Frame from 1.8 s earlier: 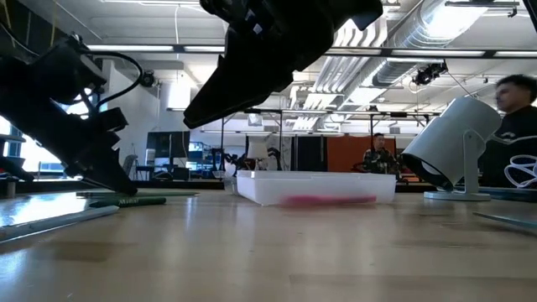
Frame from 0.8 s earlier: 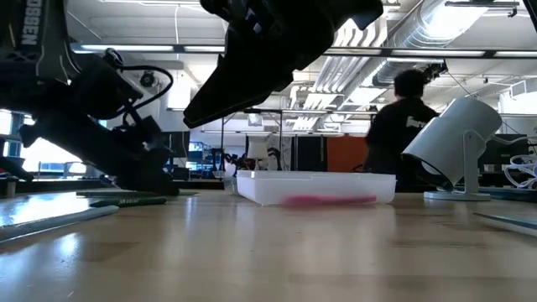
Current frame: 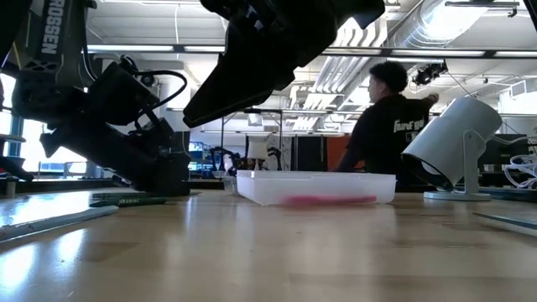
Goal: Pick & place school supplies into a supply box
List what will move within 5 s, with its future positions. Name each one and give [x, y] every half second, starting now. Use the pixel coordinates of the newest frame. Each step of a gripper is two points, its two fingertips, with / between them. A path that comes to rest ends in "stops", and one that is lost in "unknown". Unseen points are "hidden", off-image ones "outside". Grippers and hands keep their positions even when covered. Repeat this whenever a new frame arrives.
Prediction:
green pencil: [145, 195] [189, 155] [225, 124] hidden hidden hidden hidden hidden hidden hidden hidden
orange pen: hidden hidden hidden hidden hidden hidden hidden hidden hidden [18, 197] [93, 197]
robot's left gripper: [180, 208]/[181, 209] [213, 159]/[214, 159] [297, 134]/[299, 133] [331, 178]/[338, 177] [320, 137]/[327, 135] [191, 82]/[192, 79] [58, 101]/[59, 99] outside outside outside [100, 177]/[105, 176]
robot's right gripper: [186, 116]/[187, 121] [266, 54]/[258, 69] [348, 48]/[330, 63] [367, 65]/[350, 76] [350, 65]/[337, 74] [332, 68]/[324, 73] [326, 62]/[318, 69] [327, 62]/[318, 68] [323, 59]/[315, 65] [320, 58]/[312, 64] [316, 57]/[309, 64]

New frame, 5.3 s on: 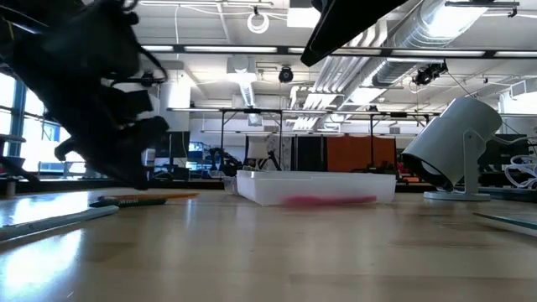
orange pen: [149, 196] [170, 197] [176, 197] [181, 198] [179, 198] [175, 198] [163, 164] [199, 127] [245, 140] [290, 166] hidden
robot's left gripper: [141, 189]/[147, 189] [189, 179]/[195, 178] [200, 195]/[207, 194] [193, 211]/[208, 212] [194, 212]/[207, 214] [199, 217]/[202, 218] [203, 187]/[205, 187] [253, 101]/[254, 100] [320, 135]/[322, 134] [337, 171]/[342, 170] [330, 174]/[343, 172]
robot's right gripper: [313, 55]/[306, 61] [310, 50]/[303, 58] [311, 51]/[304, 58] [311, 50]/[303, 58] [311, 50]/[304, 58] [312, 50]/[304, 58] [316, 50]/[307, 58] [316, 48]/[307, 57] [313, 45]/[305, 55] [328, 43]/[317, 54] [330, 39]/[318, 51]

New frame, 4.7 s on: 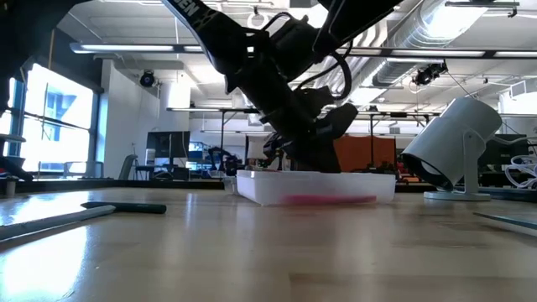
dark green marker: [124, 207] [124, 207] [124, 207] [124, 207] [124, 207] [124, 207] [124, 207] [124, 207] [130, 207] [240, 167] [328, 172]
robot's left gripper: [333, 173]/[341, 172] [317, 185]/[329, 185] [299, 182]/[310, 183] [317, 169]/[317, 169] [217, 109]/[220, 109] outside [71, 64]/[74, 64] [78, 69]/[83, 68] [87, 64]/[92, 64] stops
robot's right gripper: [330, 39]/[318, 51] [331, 40]/[319, 52] [328, 38]/[317, 50] [328, 39]/[317, 51] [331, 41]/[320, 53] [273, 37]/[272, 47] [190, 81]/[197, 90] [132, 210]/[145, 205] [160, 235]/[161, 234] [250, 118]/[250, 118] [329, 165]/[329, 164]

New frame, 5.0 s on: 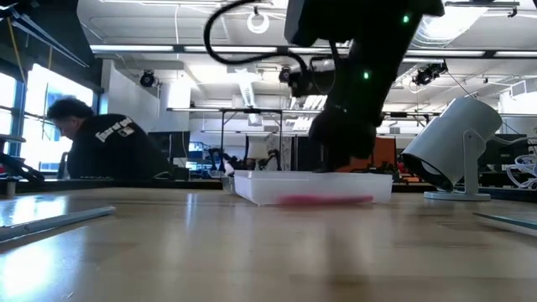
dark green marker: [328, 172] [344, 197] stops
light blue pencil: [52, 222] [52, 222] [52, 222] [52, 222] [54, 224] [75, 223] [90, 223] [155, 172] [274, 133] [327, 164] hidden
robot's right gripper: [329, 165]/[329, 164] [304, 160]/[308, 155] [154, 39]/[156, 48] [46, 83]/[51, 91] outside [64, 250]/[60, 237] [78, 286]/[80, 275] [129, 215]/[130, 215] [288, 106]/[287, 106] [323, 179]/[323, 178] [307, 175]/[307, 168]

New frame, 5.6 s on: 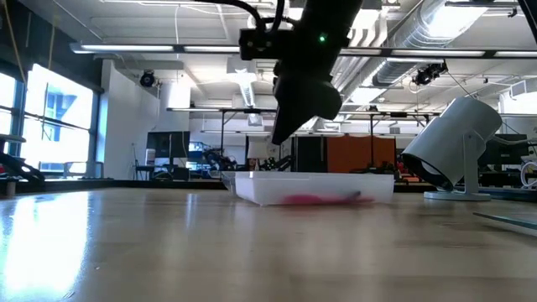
yellow pen: hidden hidden hidden [81, 229] [211, 210] [239, 202] [287, 163] [313, 156] [310, 174] [314, 171] [316, 170]
robot's left gripper: outside outside outside [10, 263]/outside [166, 234]/[159, 241] [197, 223]/[194, 227] [240, 181]/[239, 183] [302, 142]/[307, 142] [289, 176]/[293, 176] [291, 173]/[294, 175] [294, 173]/[299, 176]
robot's right gripper: [276, 142]/[277, 136] [282, 148]/[282, 141] [281, 148]/[282, 141] [281, 148]/[282, 142] [294, 108]/[294, 102] [413, 60]/[404, 54] outside outside outside outside outside

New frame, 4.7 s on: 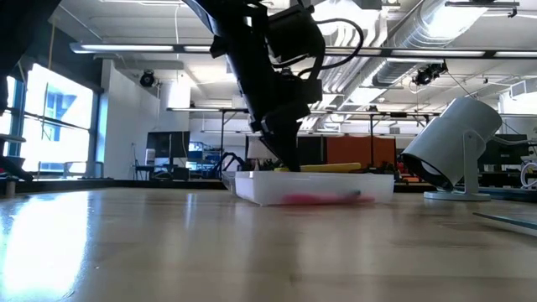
yellow pen: [317, 169] [315, 170] [327, 164] hidden hidden hidden hidden hidden hidden hidden hidden
purple-handled scissors: [517, 222] [517, 222] [517, 222] [517, 222] [517, 222] [517, 222] [517, 222] [518, 222] [494, 198] [380, 107] [307, 140]
robot's left gripper: [296, 171]/[299, 172] [293, 173]/[300, 176] [307, 163]/[308, 163] [297, 163]/[297, 163] [254, 108]/[255, 108] [211, 32]/[211, 31] [141, 3]/[141, 2] [120, 45]/[120, 45] [117, 46]/[116, 45] [136, 39]/[137, 39] [141, 37]/[141, 37]
robot's right gripper: outside outside outside outside [521, 5]/[489, 11] outside outside outside outside [361, 93]/[361, 93] [289, 137]/[289, 137]

